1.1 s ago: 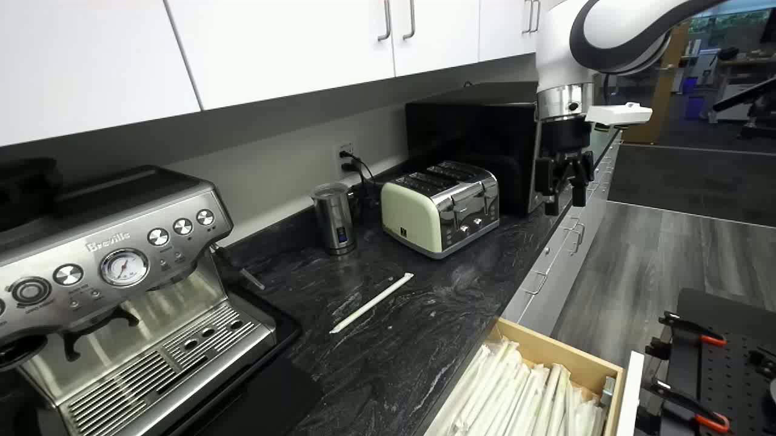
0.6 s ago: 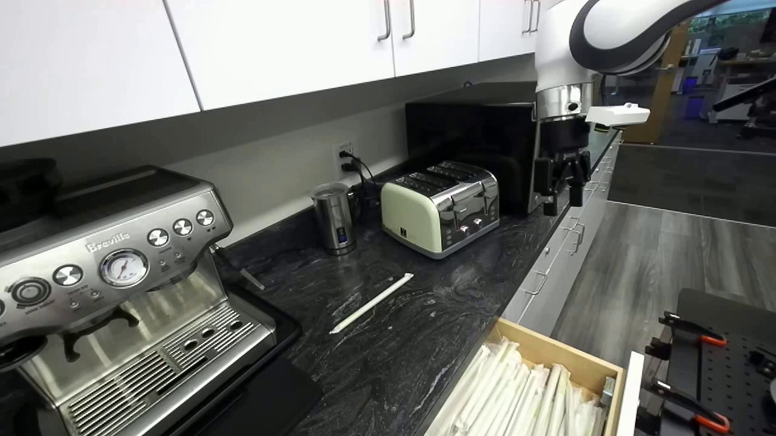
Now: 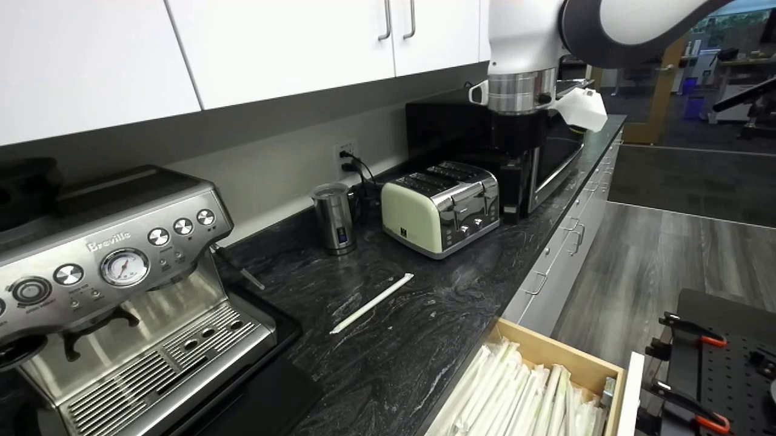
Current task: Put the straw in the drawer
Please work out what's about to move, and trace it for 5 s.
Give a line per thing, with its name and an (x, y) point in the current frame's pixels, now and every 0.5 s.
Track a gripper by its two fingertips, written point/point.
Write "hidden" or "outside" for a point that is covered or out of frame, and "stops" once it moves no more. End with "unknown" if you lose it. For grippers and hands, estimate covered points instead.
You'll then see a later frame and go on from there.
gripper: (518, 199)/(511, 222) (483, 204)/(481, 234) (449, 204)/(458, 240) (381, 237)/(401, 269) (375, 245)/(396, 277) (381, 257)/(408, 280) (371, 280)/(400, 297) (364, 290)/(393, 307) (361, 296)/(388, 313) (363, 302)/(380, 313) (369, 306)/(370, 307)

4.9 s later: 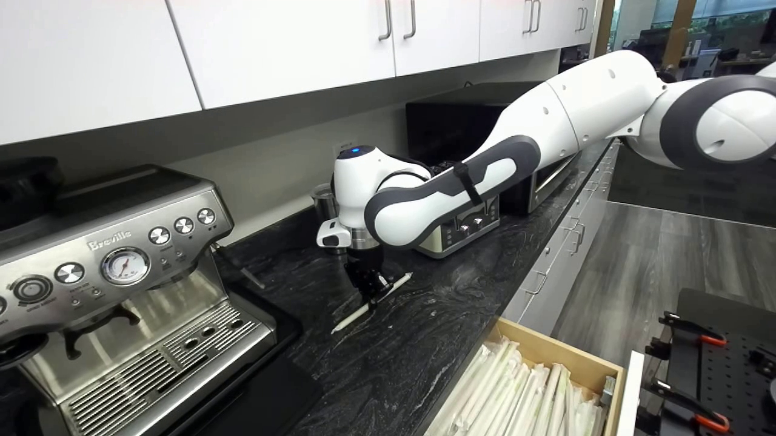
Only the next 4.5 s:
paper-wrapped straw: (372, 303) (384, 298) (395, 293) (408, 290) (449, 303) (499, 327) (557, 362) (563, 365) (558, 383) (554, 401)
gripper: (367, 305)/(373, 309) (372, 302)/(373, 302) (388, 293)/(388, 294) (402, 294)/(402, 294) (437, 309)/(437, 309) (495, 327)/(496, 328) (559, 357)/(562, 358) (562, 358)/(564, 359) (545, 345)/(579, 362) (533, 335)/(594, 363)

